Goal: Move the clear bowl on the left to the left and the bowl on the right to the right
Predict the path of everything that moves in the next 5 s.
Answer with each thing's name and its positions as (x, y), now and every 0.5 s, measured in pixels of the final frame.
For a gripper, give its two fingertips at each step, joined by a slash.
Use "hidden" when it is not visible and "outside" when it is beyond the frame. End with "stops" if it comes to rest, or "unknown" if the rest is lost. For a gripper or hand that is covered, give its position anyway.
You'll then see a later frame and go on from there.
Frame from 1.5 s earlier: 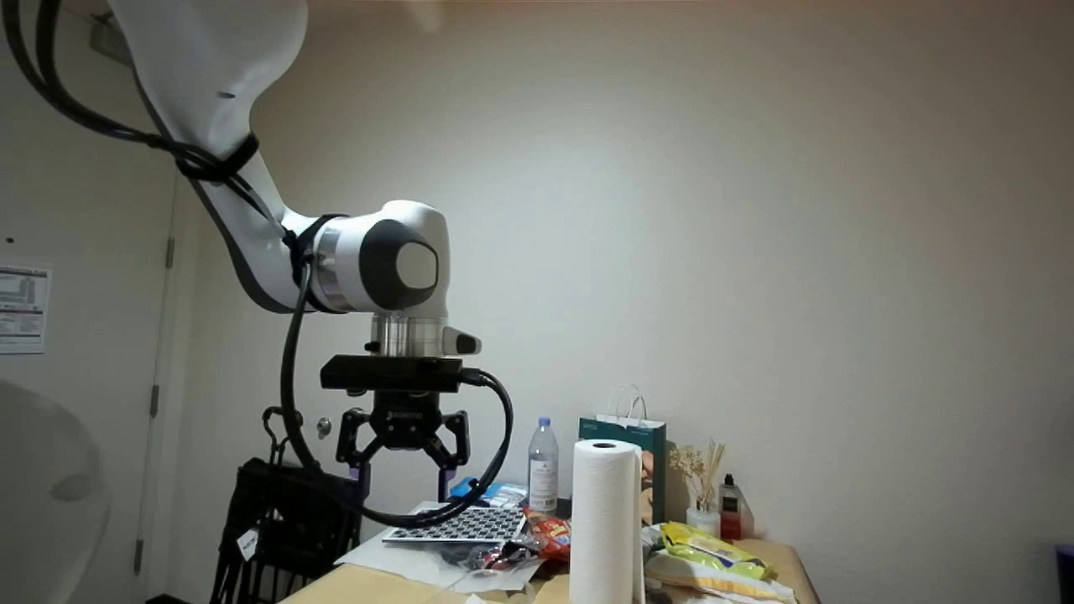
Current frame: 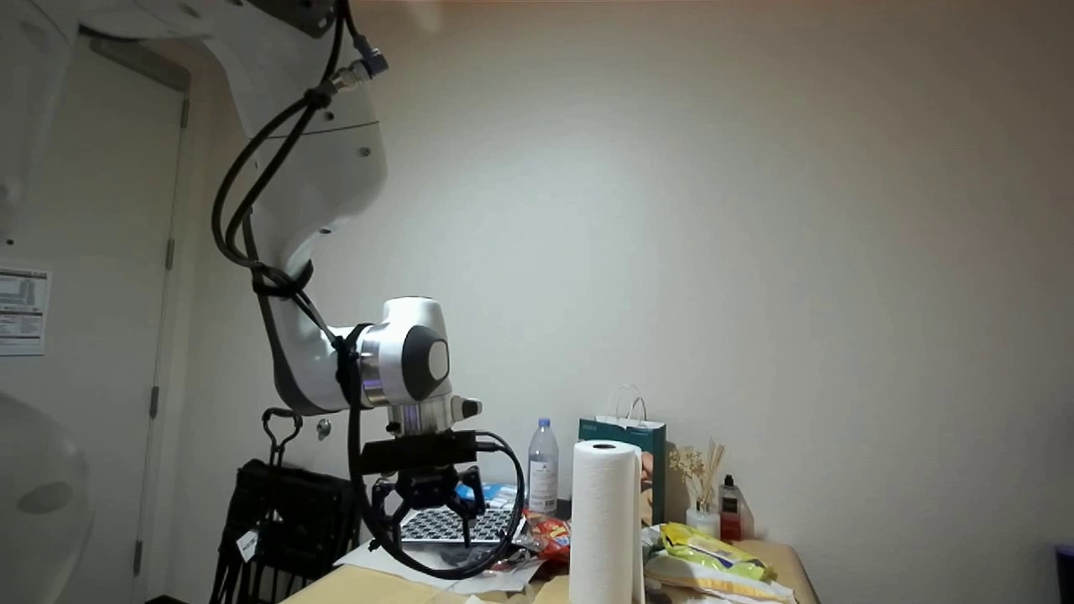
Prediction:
clear bowl: (477, 596) (477, 596) (477, 596) (477, 596) (477, 596) (476, 595) (468, 591) (457, 587) (411, 588) (370, 589) (376, 586)
gripper: (464, 545)/(402, 555) (439, 551)/(378, 553) (434, 555)/(374, 558) (446, 576)/(390, 576) (461, 592)/(409, 591) outside/(406, 602) outside (410, 602)/(405, 602) (337, 581)/(332, 581) outside (326, 600)/(322, 601)

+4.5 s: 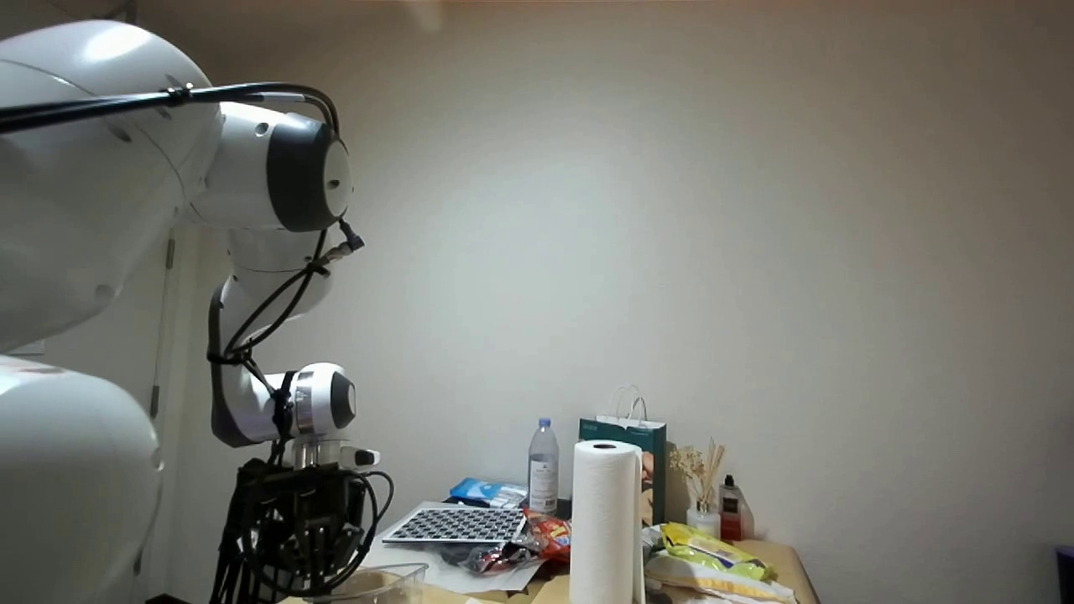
gripper: outside (326, 601)/(321, 602) (336, 601)/(328, 601) outside (401, 510)/(355, 517) (465, 458)/(414, 475) (487, 532)/(423, 542) (487, 534)/(423, 543) (483, 554)/(419, 566) (448, 567)/(388, 579) (455, 561)/(399, 575)

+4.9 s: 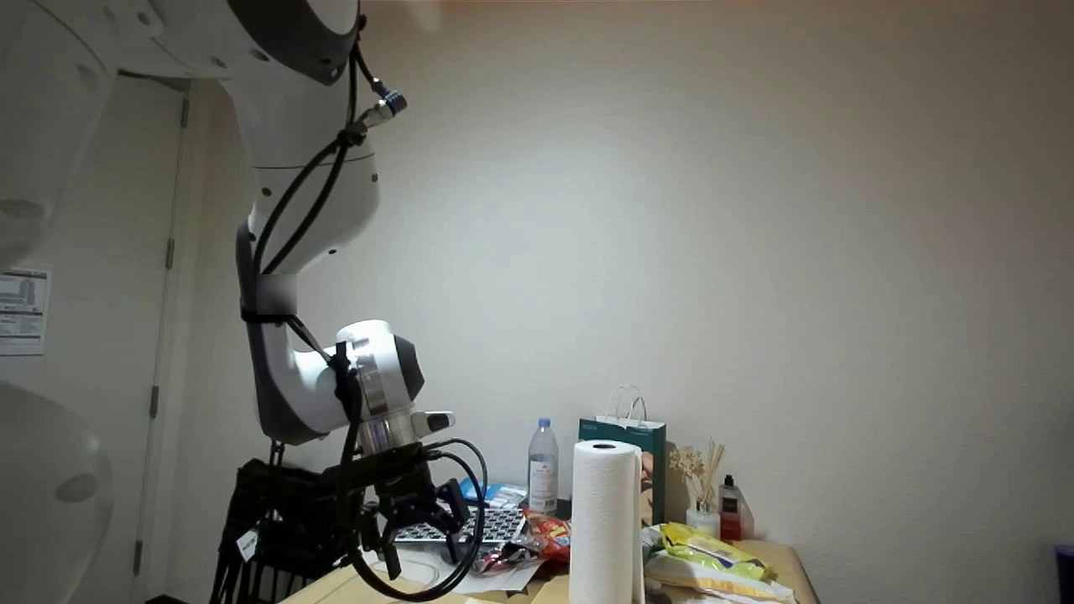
clear bowl: (379, 592) (379, 592) (377, 592) (361, 592) (335, 591) stops
gripper: (456, 560)/(399, 575) (433, 579)/(380, 587) outside outside outside outside outside (446, 544)/(399, 557) (534, 504)/(484, 529) (560, 568)/(503, 593) (545, 601)/outside

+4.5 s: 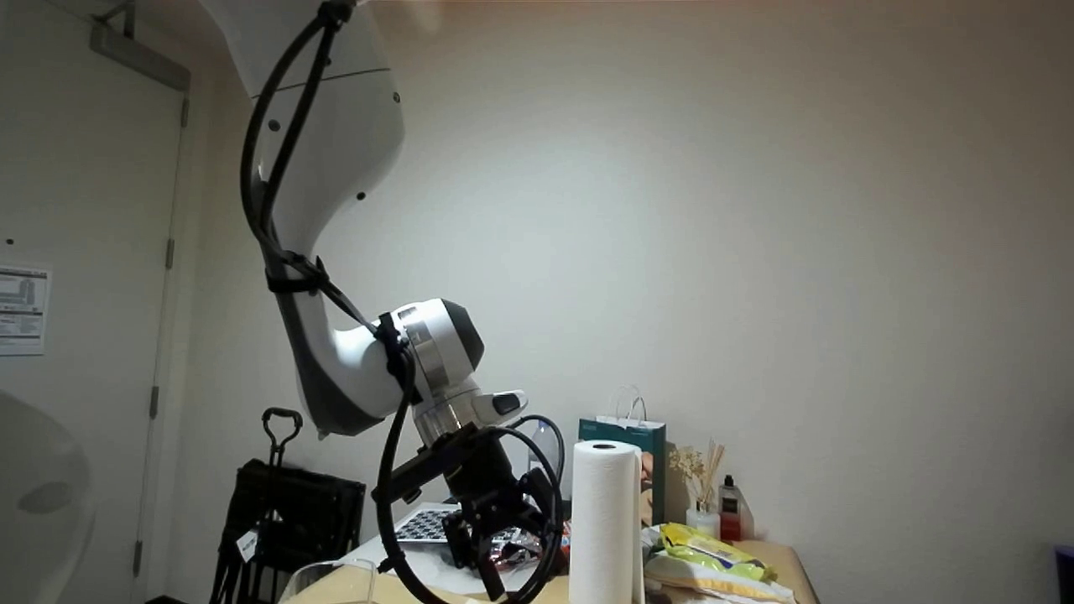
gripper: (561, 569)/(503, 593) (546, 594)/outside outside outside outside outside outside outside outside outside outside

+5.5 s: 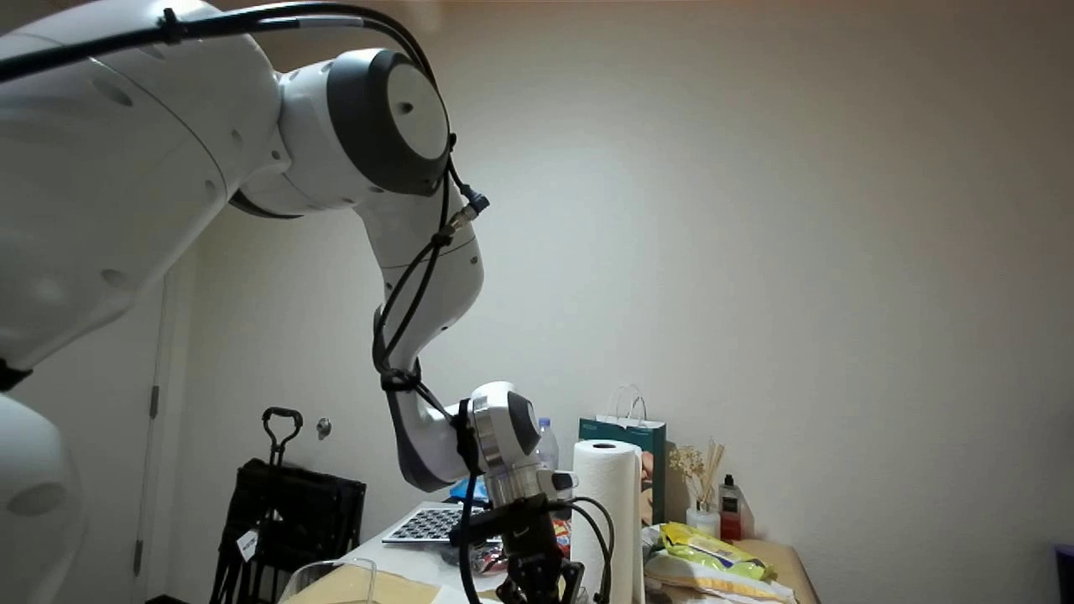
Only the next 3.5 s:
gripper: outside (632, 596)/(629, 598) outside outside outside outside outside outside

